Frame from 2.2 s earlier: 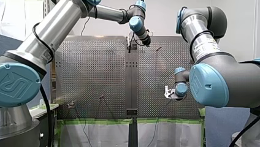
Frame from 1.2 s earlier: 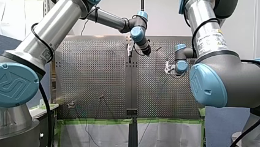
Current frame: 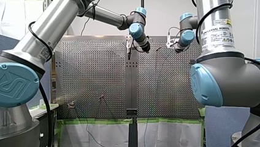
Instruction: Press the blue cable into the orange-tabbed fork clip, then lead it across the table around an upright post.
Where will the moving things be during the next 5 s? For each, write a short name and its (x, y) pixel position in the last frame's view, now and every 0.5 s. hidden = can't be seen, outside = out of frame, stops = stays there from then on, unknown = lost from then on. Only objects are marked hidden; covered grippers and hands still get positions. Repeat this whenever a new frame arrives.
blue cable: (147, 117) (146, 112) (145, 109) (145, 109) (144, 109) (143, 108) (142, 108) (141, 107) (138, 105) (132, 100) (133, 97)
robot's left gripper: (148, 49) (149, 47) (150, 41) (154, 37) (156, 40) (155, 43) (156, 47) (154, 49) (152, 49) (148, 39) (146, 37)
robot's right gripper: (178, 49) (176, 41) (175, 37) (172, 36) (172, 36) stops

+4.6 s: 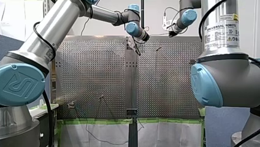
blue cable: (131, 98) (134, 97) (136, 97) (138, 101) (139, 104) (143, 106) (145, 106) stops
robot's left gripper: (147, 38) (147, 38) (150, 41) (151, 44) (151, 54) (151, 57) (152, 59) (151, 53) (152, 51) (154, 42) (155, 42)
robot's right gripper: (172, 33) (172, 34) (173, 37) (174, 49) (174, 55) (174, 56) (174, 57) (174, 57) (176, 58) stops

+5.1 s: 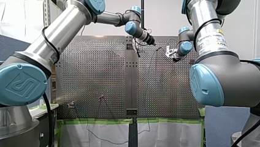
robot's left gripper: (154, 42) (150, 45) (146, 47) (145, 47) (144, 44) (135, 38) (125, 32) (115, 35) (114, 41) (112, 47) (113, 53)

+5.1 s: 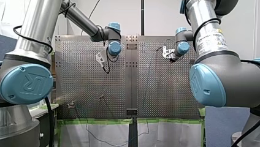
robot's left gripper: (112, 54) (110, 60) (107, 65) (104, 78) (98, 84) (90, 96) (86, 108) (90, 115) (99, 109) (103, 101) (100, 100)

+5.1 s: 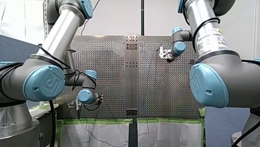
robot's left gripper: (99, 100) (99, 100) (94, 100) (92, 100) (89, 103) (88, 110) (89, 113) (87, 116) (88, 112) (87, 112) (84, 107)

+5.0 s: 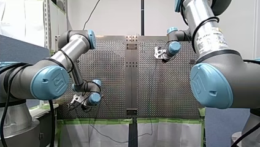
blue cable: (149, 107) (148, 108) (149, 107) (149, 107) (153, 109) (154, 109) (156, 109) (155, 109) (153, 109) (154, 109) (158, 110)
robot's left gripper: (84, 107) (82, 107) (81, 106) (81, 106) (86, 108) (87, 113) (89, 113) (88, 108) (93, 100) (93, 101) (94, 105)

